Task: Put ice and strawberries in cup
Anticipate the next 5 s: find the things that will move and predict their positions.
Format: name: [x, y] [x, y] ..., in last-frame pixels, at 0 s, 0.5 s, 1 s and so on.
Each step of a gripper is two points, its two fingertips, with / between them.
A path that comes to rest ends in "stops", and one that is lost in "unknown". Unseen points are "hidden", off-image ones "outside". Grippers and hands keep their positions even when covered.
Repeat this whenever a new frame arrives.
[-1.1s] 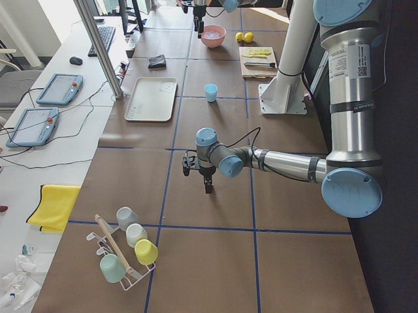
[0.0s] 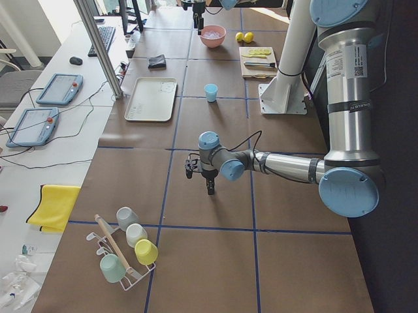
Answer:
small red strawberry: [211, 192] [211, 185] [211, 176] [209, 140] [208, 117] hidden hidden hidden hidden hidden hidden
robot's left gripper: [212, 194]/[211, 180] [211, 189]/[211, 184] [212, 177]/[212, 172] [208, 142]/[207, 137] [208, 106]/[207, 101] [205, 87]/[203, 83] [207, 89]/[205, 85] [211, 86]/[209, 82] [213, 86]/[209, 79] [215, 86]/[209, 75] [210, 97]/[207, 84]
robot's right gripper: [198, 34]/[195, 28] [198, 33]/[195, 27] [198, 28]/[195, 22] [198, 18]/[194, 11] [200, 9]/[196, 2] [203, 5]/outside [203, 5]/outside [203, 5]/outside [204, 5]/outside [203, 5]/outside [207, 6]/outside

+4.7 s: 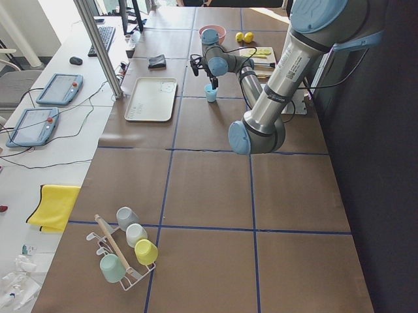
robot's left gripper: [214, 88]/[209, 76] [204, 107]/[203, 94] [196, 142]/[198, 128] [194, 194]/[198, 176] [194, 228]/[198, 205] [191, 236]/[196, 213] [185, 239]/[190, 215] [181, 241]/[185, 217] stops

